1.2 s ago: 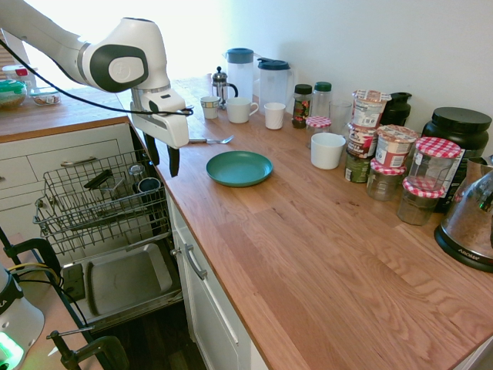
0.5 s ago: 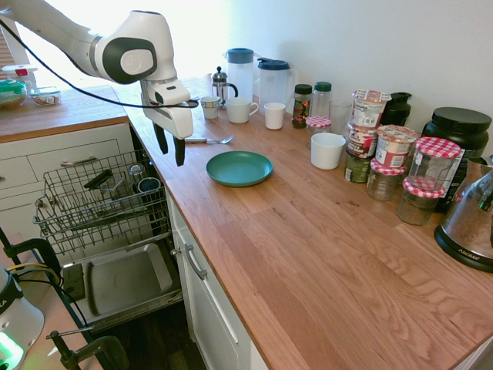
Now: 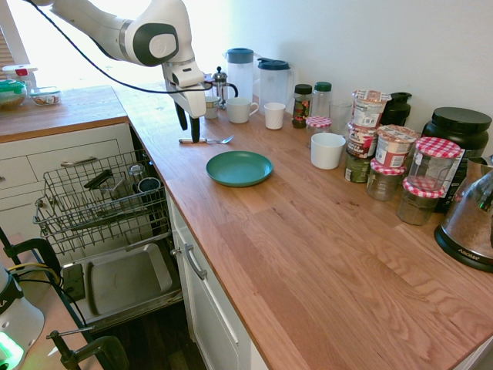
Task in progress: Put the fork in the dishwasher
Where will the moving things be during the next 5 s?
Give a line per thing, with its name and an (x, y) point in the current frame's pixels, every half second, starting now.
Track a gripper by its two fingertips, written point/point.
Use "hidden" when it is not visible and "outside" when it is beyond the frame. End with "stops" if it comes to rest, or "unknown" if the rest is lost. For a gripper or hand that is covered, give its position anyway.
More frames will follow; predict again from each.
silver fork: (205, 141) (205, 141) (205, 141) (205, 141) (205, 141) (205, 141) (205, 141) (205, 141) (205, 138) (176, 123) (148, 129)
gripper: (196, 141)/(186, 130) (207, 134)/(201, 123) (213, 134)/(211, 123) (207, 137)/(207, 127) (206, 143)/(206, 134) (206, 144)/(206, 135) (206, 144)/(206, 137) (206, 143)/(205, 139) (206, 139)/(206, 139) (178, 119)/(178, 119) (135, 135)/(135, 134)

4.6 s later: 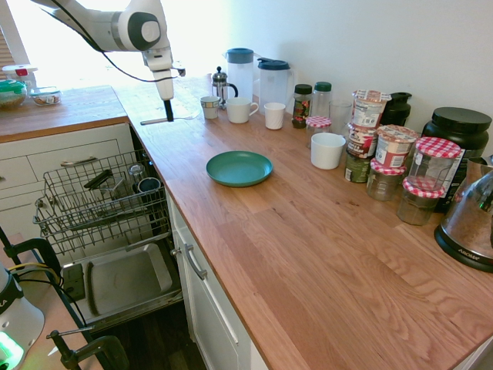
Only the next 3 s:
silver fork: (169, 119) (143, 131) (119, 145) (106, 169) (94, 193) (98, 207) (101, 213)
gripper: (167, 119)/(167, 119) (130, 137)/(130, 137) (121, 144)/(120, 143) (98, 165)/(98, 165) (89, 192)/(89, 191) (100, 209)/(100, 208) (102, 212)/(101, 211)

